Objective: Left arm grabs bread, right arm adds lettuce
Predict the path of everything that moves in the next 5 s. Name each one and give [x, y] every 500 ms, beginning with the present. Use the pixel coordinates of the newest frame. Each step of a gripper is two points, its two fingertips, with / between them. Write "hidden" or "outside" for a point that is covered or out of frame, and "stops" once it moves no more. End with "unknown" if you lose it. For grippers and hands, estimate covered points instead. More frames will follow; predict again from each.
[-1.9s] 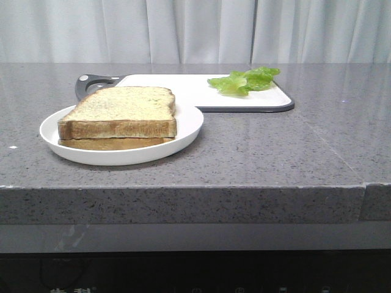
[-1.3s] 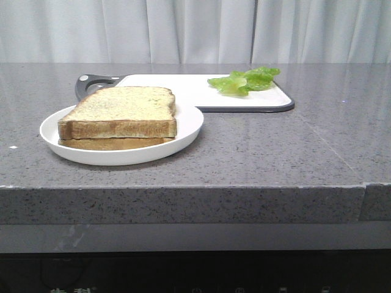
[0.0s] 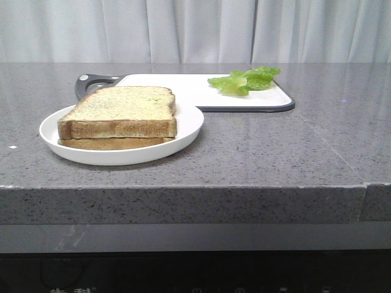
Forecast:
slice of bread: [120, 112] [120, 112] [120, 112] [120, 112] [120, 112] [120, 112] [120, 112] [118, 102] [107, 65] [73, 13] [54, 22]
robot's left gripper: outside outside outside [20, 58]/[41, 35] [74, 89]/[94, 71] [76, 108]/[97, 93] [81, 109]/[94, 100] [89, 107]/[91, 106] [78, 6]/[79, 4] outside outside
robot's right gripper: outside outside outside outside outside outside outside outside outside outside [371, 20]/outside

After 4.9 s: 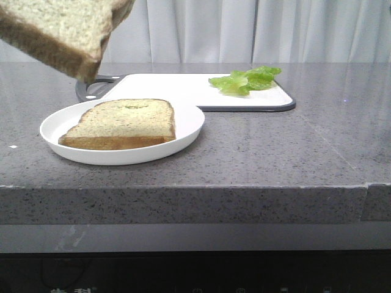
slice of bread: [55, 21] [53, 25] [51, 29] [49, 32] [49, 32] [43, 24] [23, 14] [7, 19] [8, 19] [35, 22] [82, 42]
green lettuce leaf: [244, 81] [243, 81] [242, 81] [240, 80] [239, 79] [239, 50] [200, 12] [134, 60] [120, 110] stops
robot's left gripper: outside outside outside outside outside outside outside outside outside outside [64, 23]/[65, 21]
robot's right gripper: outside [308, 35]/[331, 45] [268, 58]/[286, 68] [256, 71]/[272, 81] [262, 73]/[265, 74] [265, 28]/[268, 29] outside [148, 29]/[152, 33] [149, 82]/[157, 88] [218, 10]/[238, 26] outside/[252, 14]

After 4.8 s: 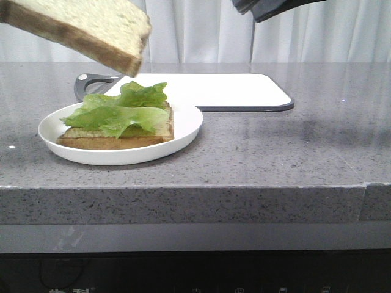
slice of bread: [73, 27] [96, 66] [109, 94] [109, 98] stops
robot's left gripper: outside [77, 70]/[78, 69] [63, 77]/[77, 55] outside outside stops
robot's right gripper: outside/[252, 13] outside/[252, 14] outside/[263, 9] outside outside stops

